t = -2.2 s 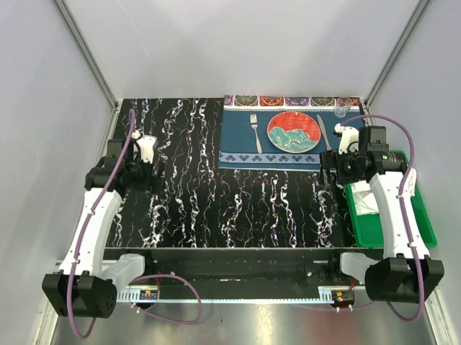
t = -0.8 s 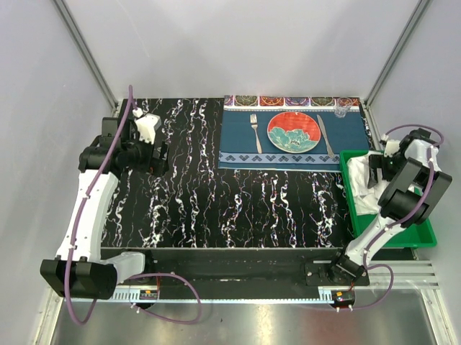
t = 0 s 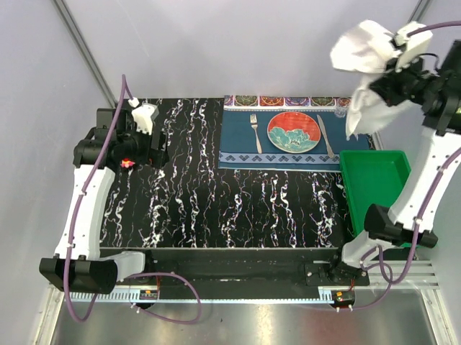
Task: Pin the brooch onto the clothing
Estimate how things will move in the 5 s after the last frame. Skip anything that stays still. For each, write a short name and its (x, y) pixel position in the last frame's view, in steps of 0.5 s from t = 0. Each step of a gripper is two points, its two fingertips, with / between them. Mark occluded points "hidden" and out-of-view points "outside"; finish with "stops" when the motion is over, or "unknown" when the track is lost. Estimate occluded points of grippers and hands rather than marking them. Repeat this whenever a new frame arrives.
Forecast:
white shirt: (371, 75) (282, 165) (271, 197) (260, 191) (257, 217) (259, 229) (259, 229) (259, 229) (246, 223) (238, 220) (234, 219)
robot's left gripper: (144, 152)/(169, 159) (143, 149)/(168, 155) (158, 168)/(177, 180) (195, 179)/(207, 187) (177, 169)/(190, 182) (204, 180)/(212, 195) (247, 176)/(243, 195) (253, 179)/(251, 184) (185, 123)/(185, 123) (162, 154)/(162, 154) (159, 151)/(159, 151)
robot's right gripper: (373, 83)/(373, 83) (298, 145)/(298, 145) (283, 173)/(283, 173) (284, 175)/(284, 175) (286, 200)/(288, 181) (300, 202)/(304, 178) (316, 204)/(326, 186) (318, 208)/(328, 191) (317, 207)/(326, 188) (302, 229)/(304, 209) (304, 228)/(304, 220)

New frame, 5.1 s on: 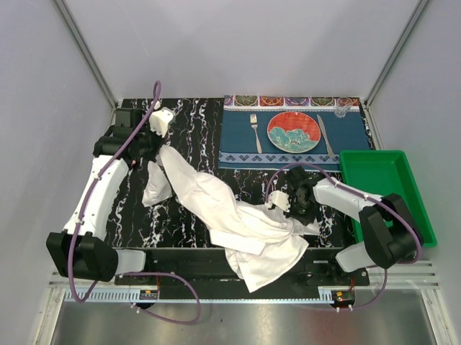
white shirt: (233, 219) (236, 217) (242, 214) (246, 219) (249, 222) (251, 222) (251, 221) (248, 219) stops
robot's left gripper: (159, 151)/(159, 151) (142, 151)/(142, 151) (105, 172)/(105, 172) (135, 208)/(135, 208) (166, 200)/(170, 223) (187, 218)/(183, 234) (199, 211)/(199, 211) (216, 159)/(216, 159) (204, 165)/(206, 165) (195, 184)/(204, 183) (194, 195)/(205, 192)
robot's right gripper: (305, 223)/(305, 223) (347, 176)/(347, 176) (399, 183)/(399, 183) (390, 183)/(390, 183) (401, 186)/(401, 186) (410, 192)/(410, 192) (415, 188)/(415, 188) (405, 185)/(429, 175) (318, 185)/(327, 162) (279, 226)/(280, 201) (275, 218)/(280, 198)

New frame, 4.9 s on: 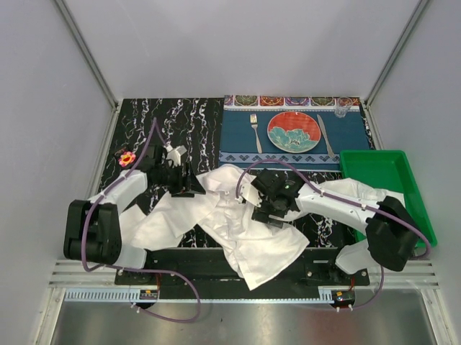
white shirt: (246, 217) (245, 215) (244, 214) (244, 214) (244, 212) (245, 208) (246, 204) (246, 203) (246, 203) (248, 202) (251, 199)
robot's left gripper: (194, 195)/(205, 192) (192, 191)/(204, 189) (209, 188)/(221, 193) (217, 183)/(223, 201) (226, 180)/(227, 185) (238, 134)/(238, 134) (235, 123)/(236, 124) (177, 138)/(189, 155) (160, 222)/(158, 243) (157, 228)/(156, 231) (153, 173)/(153, 173)
robot's right gripper: (275, 221)/(280, 200) (285, 175)/(285, 175) (282, 183)/(282, 183) (285, 183)/(285, 183) (290, 175)/(290, 175) (298, 159)/(298, 159) (293, 154)/(305, 149) (285, 150)/(297, 144) (261, 171)/(270, 166) (266, 176)/(274, 172) (276, 177)/(284, 173)

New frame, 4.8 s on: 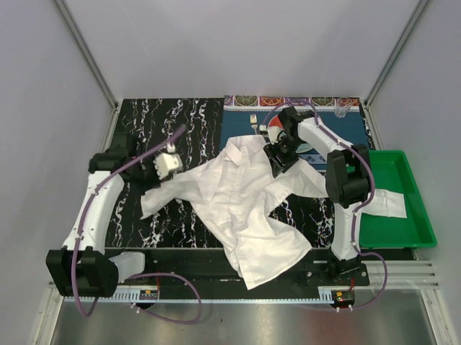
white shirt: (251, 200) (251, 198) (251, 198) (253, 195) (255, 182) (256, 177) (256, 177) (256, 177) (255, 177) (252, 180) (248, 186)
robot's left gripper: (160, 187)/(160, 187) (152, 171)/(152, 171) (152, 166)/(152, 166) (152, 165)/(152, 165) (166, 148)/(166, 148) (170, 137)/(170, 137) (170, 138)/(170, 138) (170, 139)/(170, 139) (170, 140)/(170, 140) (153, 147)/(153, 147) (143, 182)/(145, 182)
robot's right gripper: (275, 177)/(283, 172) (241, 195)/(248, 183) (213, 232)/(219, 215) (218, 216)/(218, 216) (271, 176)/(271, 176) (274, 172)/(282, 164) (245, 209)/(248, 192) (252, 223)/(249, 203) (246, 197)/(246, 197) (236, 209)/(236, 209) (239, 230)/(239, 230)

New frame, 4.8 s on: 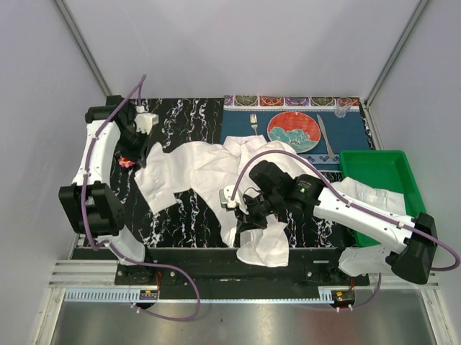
white shirt: (249, 185) (246, 187) (246, 187) (246, 187) (244, 187) (240, 190) (238, 195) (235, 200) stops
robot's left gripper: (145, 166)/(145, 166) (127, 181)/(138, 184) (161, 197)/(173, 206) (168, 202)/(176, 209) (129, 182)/(129, 182) (81, 196)/(94, 197) (93, 187)/(113, 191) (103, 196)/(115, 200) (110, 213)/(119, 217) (115, 215)/(118, 216) (111, 212)/(119, 215)
robot's right gripper: (237, 230)/(237, 230) (241, 231)/(241, 231) (241, 230)/(241, 230) (243, 229)/(243, 229) (243, 227)/(243, 227) (232, 222)/(232, 222) (191, 236)/(188, 215) (239, 201)/(242, 188) (252, 208)/(256, 199) (254, 204)/(259, 196) (255, 205)/(260, 197)

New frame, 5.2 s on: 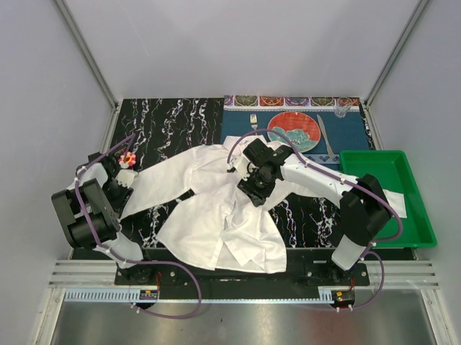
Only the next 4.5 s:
robot's left gripper: (112, 214)/(120, 217) (112, 217)/(121, 220) (112, 215)/(113, 216) (110, 213)/(111, 213) (66, 208)/(76, 210) (76, 194)/(92, 201) (123, 145)/(144, 163) (161, 137)/(177, 159) (180, 142)/(192, 166) (200, 147)/(209, 171)
robot's right gripper: (256, 205)/(260, 197) (256, 205)/(261, 197) (256, 204)/(260, 196) (257, 204)/(261, 196) (258, 204)/(262, 196) (270, 189)/(277, 180) (341, 167)/(360, 155) (382, 212)/(393, 200) (381, 221)/(389, 208) (385, 217)/(385, 217)

